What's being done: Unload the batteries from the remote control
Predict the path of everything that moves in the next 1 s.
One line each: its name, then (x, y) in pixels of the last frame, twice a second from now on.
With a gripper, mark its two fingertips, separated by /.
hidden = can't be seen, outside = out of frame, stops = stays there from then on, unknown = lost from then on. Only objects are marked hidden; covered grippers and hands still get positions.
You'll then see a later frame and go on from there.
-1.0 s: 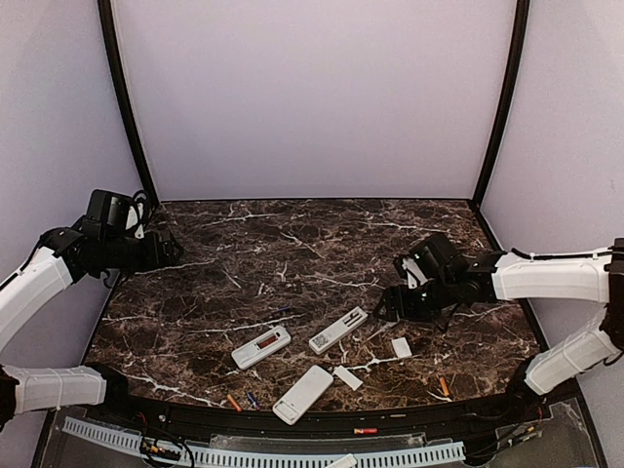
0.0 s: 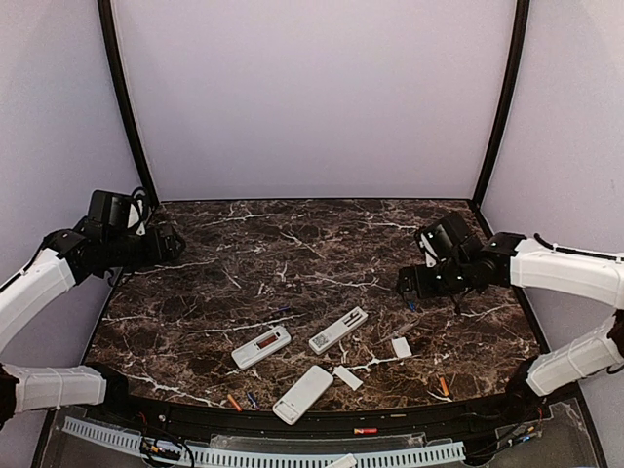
robot's left gripper: (153, 254)/(184, 244) (122, 257)/(148, 237) (117, 253)/(148, 241)
robot's right gripper: (398, 288)/(435, 282) (472, 240)/(502, 252) (485, 243)/(515, 254)

